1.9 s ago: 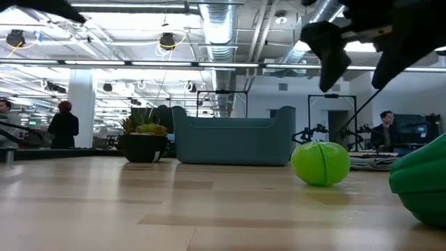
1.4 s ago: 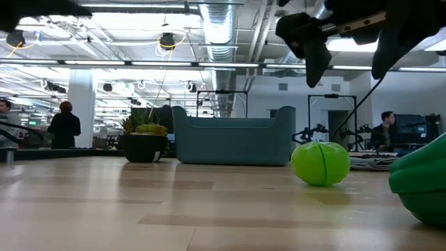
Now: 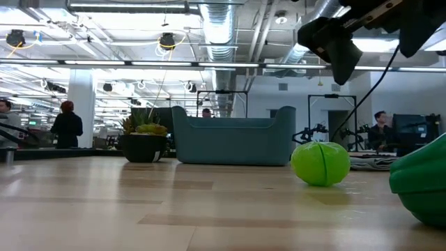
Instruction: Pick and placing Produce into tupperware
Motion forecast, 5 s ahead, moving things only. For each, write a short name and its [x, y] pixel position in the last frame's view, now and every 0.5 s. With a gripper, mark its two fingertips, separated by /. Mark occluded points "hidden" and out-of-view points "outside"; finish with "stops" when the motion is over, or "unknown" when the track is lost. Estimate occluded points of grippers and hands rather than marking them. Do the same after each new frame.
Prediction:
light green toy cabbage: [321, 164] [321, 164] [321, 164] [321, 164] [321, 164] [314, 163] [305, 162] [304, 162] stops
robot's left gripper: outside outside [121, 12]/outside [121, 19]/outside [109, 13]/outside [107, 16]/outside [107, 18]/outside stops
robot's right gripper: [404, 54]/[340, 82] [381, 60]/[328, 86] [361, 63]/[313, 85] [351, 42]/[292, 65] [350, 124]/[281, 118] [343, 141]/[280, 134] [345, 154]/[283, 149] [333, 154]/[279, 150] [336, 168]/[285, 164] [334, 175]/[286, 171] [333, 174]/[294, 172]

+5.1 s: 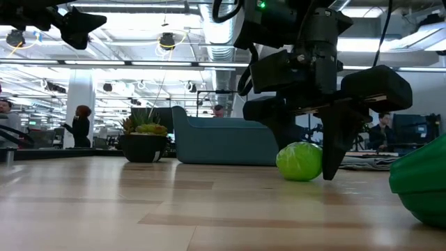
light green toy cabbage: [300, 162] [295, 156] [268, 118] [237, 59] [236, 53] [237, 64] [238, 72] [236, 74] [233, 77] [234, 91] [234, 105]
robot's left gripper: [107, 20]/outside [107, 20]/outside [107, 21]/outside [107, 21]/outside [107, 19]/outside [107, 19]/outside [107, 18]/outside [107, 9]/outside outside [115, 21]/[95, 3] [118, 32]/[101, 16]
robot's right gripper: [333, 174]/[294, 172] [332, 174]/[296, 172] [290, 131]/[268, 136] [243, 58]/[234, 73] [240, 54]/[234, 68] [238, 70]/[236, 80] [234, 76]/[237, 84] [234, 78]/[238, 85] [229, 79]/[234, 86] [226, 97]/[233, 104] [229, 118]/[236, 125]

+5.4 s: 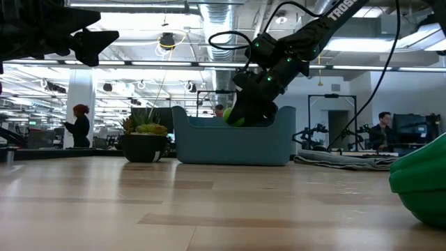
light green toy cabbage: [234, 116] [235, 117] [242, 125] hidden hidden hidden hidden hidden hidden hidden hidden
robot's left gripper: [119, 34]/[102, 18] [119, 36]/[102, 19] [119, 36]/[102, 19] [119, 36]/[102, 20] [119, 38]/[102, 22] [119, 40]/[102, 23] [118, 39]/[100, 21] [118, 41]/[97, 21] [110, 37]/[82, 17] [106, 40]/[72, 21] [105, 42]/[72, 25]
robot's right gripper: [229, 121]/[237, 128] [229, 121]/[237, 128] [229, 121]/[237, 128] [225, 114]/[234, 125] [245, 66]/[244, 82] [304, 35]/[290, 64] outside/[354, 39] outside outside/[401, 18] outside outside/[439, 81]

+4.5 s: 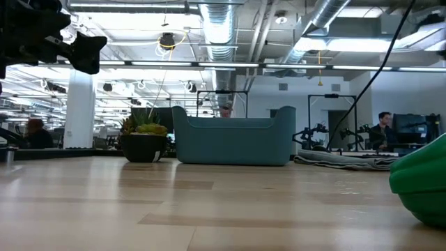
dark green toy pepper: [438, 181] [439, 181] [441, 181] [443, 182] [441, 181] [440, 180] [435, 177] [423, 170] [397, 159] [340, 96] [307, 33]
robot's right gripper: outside outside/[439, 81] outside/[435, 129] outside outside outside outside outside [377, 173]/[399, 179] [303, 119]/[340, 146] [266, 4]/[297, 40]

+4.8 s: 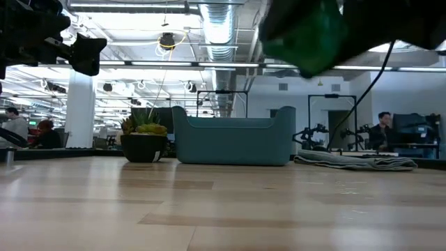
dark green toy pepper: [307, 33] hidden hidden [273, 0] [270, 29] [266, 65] [255, 89] [242, 107] [239, 112] [239, 113] [238, 116]
robot's left gripper: [105, 43]/[72, 23] [103, 40]/[68, 20] [104, 35]/[68, 14] [104, 34]/[68, 13] [104, 35]/[69, 13] [111, 41]/[83, 20] [121, 51]/[105, 33] [121, 52]/[107, 32] [122, 54]/[109, 35] stops
robot's right gripper: [273, 42]/[307, 77] outside/[287, 3] outside outside [257, 24]/[273, 40] [241, 66]/[251, 79] [243, 88]/[248, 99] [230, 111]/[234, 119] [230, 114]/[234, 121] [232, 116]/[235, 123] [233, 108]/[235, 116]

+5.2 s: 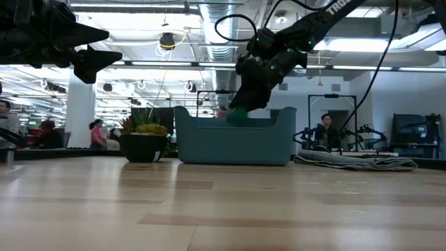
robot's left gripper: [122, 56]/[109, 37] [122, 55]/[109, 37] [122, 53]/[108, 35] [121, 53]/[108, 34] [122, 52]/[108, 33] [122, 50]/[108, 29] [120, 47]/[104, 25] [120, 45]/[105, 22] [121, 45]/[106, 25] [122, 43]/[110, 24] [122, 39]/[110, 21]
robot's right gripper: [232, 106]/[235, 114] [230, 100]/[234, 111] [237, 51]/[241, 65] [267, 8]/[263, 25] outside/[298, 15] outside/[311, 15] [327, 1]/[322, 26] [357, 1]/[350, 24] [354, 11]/[353, 30] [349, 25]/[349, 44] [342, 50]/[345, 66]

